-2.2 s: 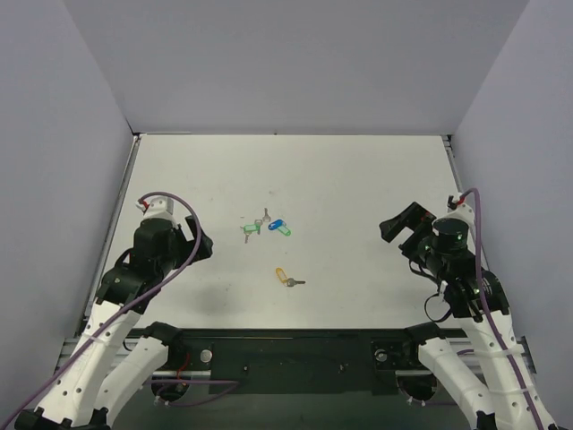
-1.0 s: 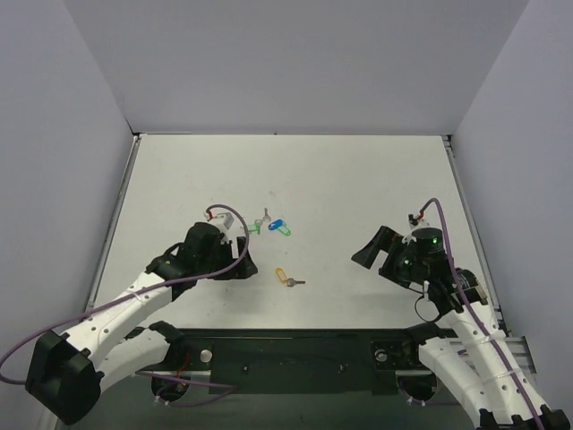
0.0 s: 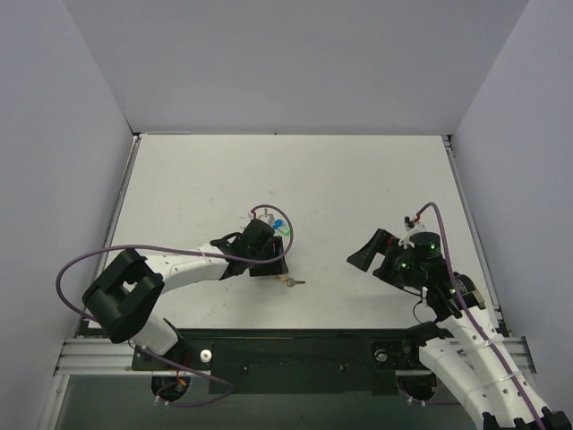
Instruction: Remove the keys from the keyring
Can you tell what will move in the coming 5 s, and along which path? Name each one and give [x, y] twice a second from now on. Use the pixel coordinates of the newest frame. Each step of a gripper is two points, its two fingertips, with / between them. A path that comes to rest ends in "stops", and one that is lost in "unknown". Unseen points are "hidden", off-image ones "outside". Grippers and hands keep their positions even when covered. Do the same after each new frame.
key on keyring with yellow tag: [288, 279] [290, 279] [292, 279] [291, 272] [287, 260] [284, 254] [281, 247] [280, 236] [281, 223] [281, 221] [277, 219]
robot's left gripper: [270, 271]/[286, 270] [279, 273]/[290, 272] [286, 273]/[286, 273] [287, 267]/[287, 267] [283, 255]/[283, 255] [277, 249]/[277, 249] [272, 243]/[272, 243] [274, 229]/[274, 229] [275, 217]/[275, 217] [275, 216]/[275, 216] [270, 213]/[270, 213]
robot's right gripper: [348, 259]/[374, 272] [348, 259]/[374, 272] [348, 260]/[374, 272] [345, 257]/[368, 269] [334, 247]/[348, 253] [313, 256]/[326, 248] [292, 247]/[303, 236] [282, 238]/[287, 225] [280, 235]/[281, 223] [278, 232]/[278, 224] [276, 231]/[276, 225]

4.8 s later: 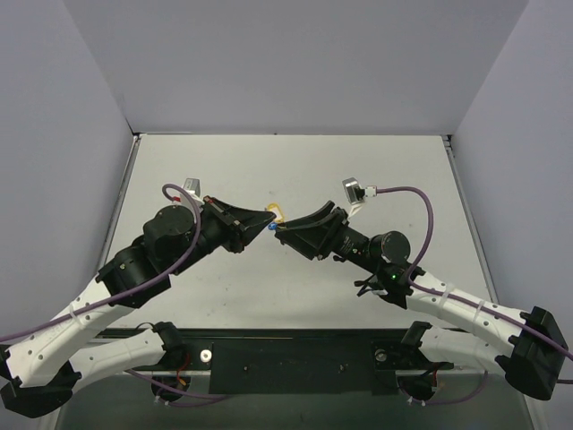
key on keyring with yellow tag: [279, 219] [275, 220] [272, 222] [270, 226] [272, 248] [285, 289] [296, 302] stops
robot's left gripper: [272, 214]/[272, 214] [268, 213]/[268, 213] [268, 213]/[268, 213] [265, 213]/[265, 213] [252, 226]/[254, 211] [225, 238]/[235, 236] [273, 267]/[277, 275] [281, 277]/[284, 284] [283, 279]/[285, 285] [287, 286]/[288, 288] [289, 289]/[289, 289]
robot's right gripper: [276, 231]/[277, 225] [277, 229]/[277, 225] [276, 227]/[276, 224] [275, 225]/[275, 224] [268, 237]/[268, 236] [284, 285]/[284, 284] [294, 299]/[293, 297] [293, 295]/[292, 293] stops

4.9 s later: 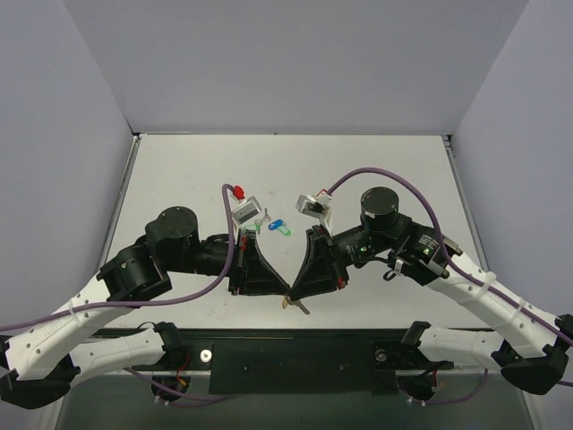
key on keyring with yellow tag: [295, 304] [294, 288] [291, 277] [288, 271] [286, 265] [287, 265] [289, 269] [293, 278] [294, 281] [290, 274] [283, 262]
robot's left gripper: [289, 289]/[289, 289] [289, 275]/[289, 275] [285, 265]/[285, 265] [280, 257]/[280, 257] [278, 252]/[278, 252] [278, 250]/[278, 250] [267, 249]/[274, 257] [279, 258]/[285, 267] [284, 270]/[284, 270] [280, 260]/[280, 260] [271, 247]/[271, 247]
robot's right gripper: [290, 295]/[290, 293] [292, 286]/[290, 271] [285, 264]/[284, 256] [284, 259]/[283, 252] [284, 257]/[283, 253] [282, 255]/[281, 253] [282, 261]/[282, 260] [286, 271]/[285, 270] [286, 276]/[286, 274] [284, 265]/[283, 264] [277, 252]/[277, 251]

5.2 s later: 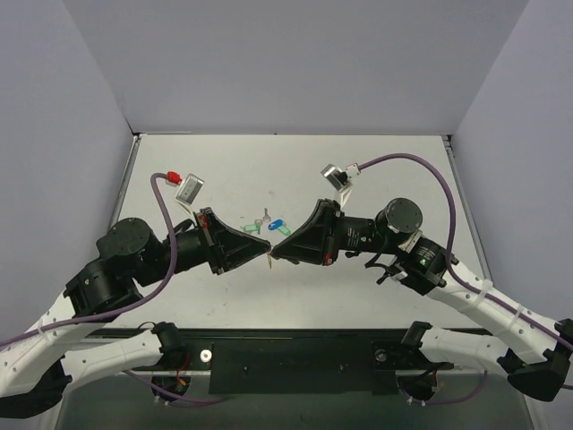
key on keyring with yellow tag: [281, 258] [277, 251] [275, 249] [282, 268] [282, 272] [281, 275] [277, 271] [278, 271] [278, 271] [278, 269] [277, 266]
robot's left gripper: [268, 244]/[268, 244] [260, 235]/[260, 235] [255, 232]/[256, 233] [252, 245]/[256, 253] [275, 263]/[276, 265] [275, 265]/[275, 265] [270, 263]/[270, 263] [271, 261]/[271, 261] [271, 261]/[271, 261] [271, 259]/[271, 259] [270, 255]/[270, 255]
robot's right gripper: [274, 249]/[274, 247] [270, 239]/[270, 238] [270, 239]/[270, 238] [276, 261]/[275, 259] [277, 264]/[276, 263] [278, 269]/[275, 262] [277, 266]/[275, 262] [273, 263]/[272, 259] stops

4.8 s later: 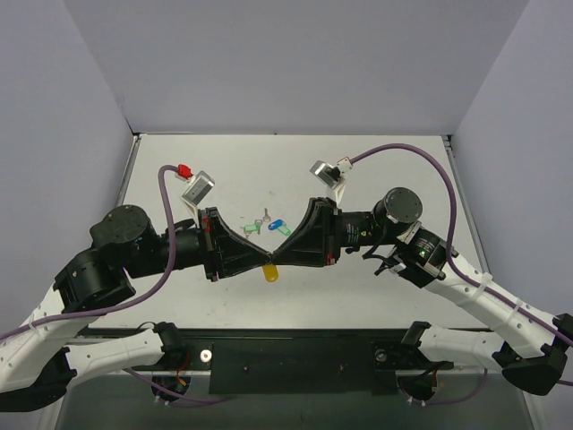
key on keyring with yellow tag: [278, 267] [277, 264] [275, 258] [273, 250] [271, 245] [266, 238] [265, 245] [267, 264] stops
robot's left gripper: [271, 256]/[271, 256] [269, 253]/[269, 253] [267, 244]/[267, 244] [264, 237]/[264, 237] [261, 230]/[261, 230] [255, 220]/[255, 220] [238, 220]/[246, 224] [252, 242]/[258, 250] [260, 251]/[262, 254] stops
robot's right gripper: [273, 259]/[272, 256] [272, 256]/[271, 254] [270, 247]/[269, 246] [267, 240]/[267, 239] [265, 234]/[265, 233] [259, 225]/[259, 224] [256, 239]/[256, 238] [261, 256]/[261, 255] [263, 260]/[262, 259] [264, 261]/[263, 259] [268, 263]/[266, 255]

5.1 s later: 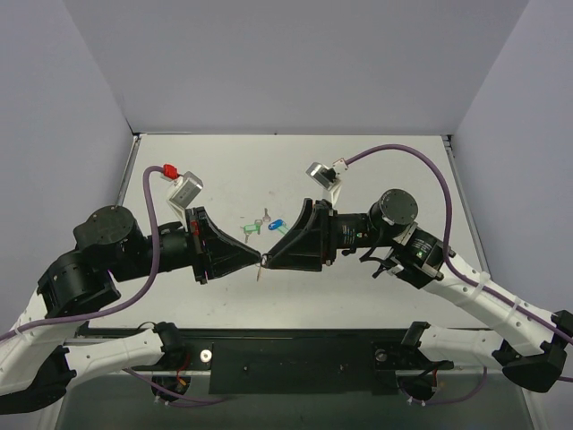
key on keyring with yellow tag: [269, 265] [272, 264] [273, 268] [274, 265] [275, 262] [272, 250] [270, 243] stops
robot's left gripper: [261, 255]/[261, 255] [263, 255]/[263, 255] [263, 256]/[263, 256] [264, 256]/[264, 256] [264, 252]/[264, 252] [262, 239]/[262, 239] [258, 232]/[258, 232] [258, 229]/[258, 229] [258, 229]/[258, 229] [251, 228]/[255, 231] [229, 226]/[237, 234]
robot's right gripper: [269, 262]/[267, 255] [268, 257]/[267, 253] [268, 255]/[267, 252] [267, 253]/[267, 251] [267, 250]/[267, 249] [266, 236]/[266, 235] [265, 229]/[265, 228] [264, 231]/[266, 226] [264, 230]/[264, 228] [263, 231]/[263, 230] [266, 233]/[266, 232]

